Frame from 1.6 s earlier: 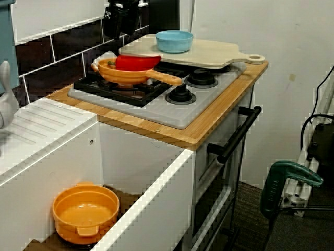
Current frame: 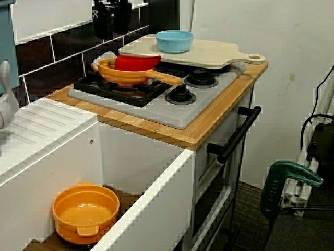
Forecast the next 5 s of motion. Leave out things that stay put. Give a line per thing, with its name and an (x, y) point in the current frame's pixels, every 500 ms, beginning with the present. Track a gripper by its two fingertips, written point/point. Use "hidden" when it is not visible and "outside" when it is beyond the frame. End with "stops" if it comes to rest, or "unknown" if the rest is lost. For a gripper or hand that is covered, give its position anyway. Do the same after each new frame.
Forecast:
red chili pepper: (135, 63) (135, 63) (135, 63) (135, 63) (135, 63) (135, 61) (135, 59) (136, 57) (140, 48) (145, 37) (151, 28)
black robot gripper: (104, 40)/(122, 34) (103, 47)/(122, 40) (105, 54)/(123, 46) (111, 60)/(128, 51) (116, 67)/(132, 57) (117, 66)/(132, 57) (118, 66)/(131, 57) (118, 65)/(131, 57) (124, 56)/(136, 50) (130, 45)/(142, 39) (137, 35)/(149, 30)

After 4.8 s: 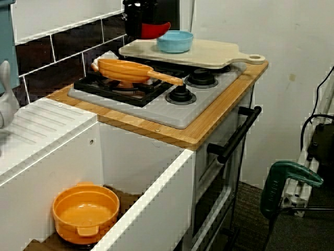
red chili pepper: (148, 31) (156, 23) (165, 15) (170, 15) (173, 19) (174, 23) (174, 27) (174, 31) stops
black robot gripper: (134, 39)/(146, 33) (142, 30)/(154, 26) (150, 22)/(162, 18) (155, 21)/(167, 18) (159, 25)/(171, 22) (144, 25)/(158, 21) (129, 25)/(145, 20) (114, 25)/(132, 19) (104, 30)/(124, 24) (97, 35)/(120, 29) (103, 39)/(126, 31)

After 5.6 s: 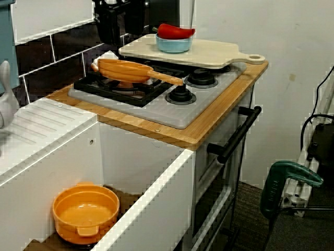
orange frying pan: (135, 72) (135, 72) (135, 72) (135, 72) (135, 72) (135, 72) (139, 72) (136, 63) (129, 48) (131, 55) (132, 62)
black robot gripper: (110, 45)/(134, 35) (111, 55)/(133, 44) (112, 65)/(133, 53) (111, 73)/(130, 60) (107, 78)/(126, 66) (106, 83)/(123, 71) (112, 85)/(122, 77) (108, 75)/(115, 69) (97, 57)/(105, 53) (99, 62)/(109, 58) (101, 67)/(112, 63)

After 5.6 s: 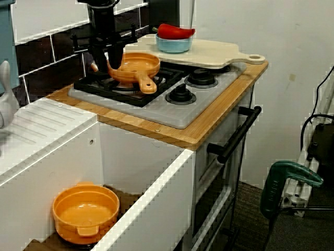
black robot gripper: (103, 73)/(115, 69) (99, 69)/(119, 63) (95, 66)/(122, 57) (97, 66)/(127, 56) (101, 69)/(134, 60) (107, 72)/(141, 63) (118, 74)/(153, 66) (129, 76)/(164, 69) (130, 83)/(163, 76) (129, 89)/(158, 83) (133, 90)/(154, 85)

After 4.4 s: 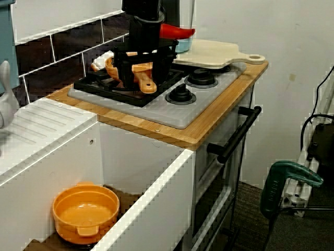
orange frying pan: (133, 71) (131, 71) (127, 65) (118, 52) (112, 39) (108, 25) (103, 12) (102, 9) (113, 47) (113, 54) (114, 61)
black robot gripper: (128, 89)/(159, 83) (133, 90)/(155, 85) (132, 84)/(150, 80) (125, 68)/(143, 63) (119, 52)/(137, 48) (114, 39)/(133, 34) (109, 25)/(128, 20) (107, 22)/(127, 17) (119, 63)/(137, 59) (119, 69)/(136, 65) (119, 75)/(136, 72)

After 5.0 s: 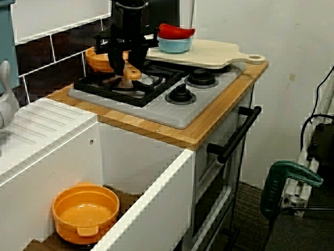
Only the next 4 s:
black robot gripper: (119, 75)/(136, 72) (114, 70)/(137, 65) (109, 65)/(138, 59) (106, 57)/(138, 51) (114, 55)/(146, 51) (125, 55)/(155, 52) (129, 56)/(159, 54) (123, 59)/(154, 58) (120, 61)/(150, 60)

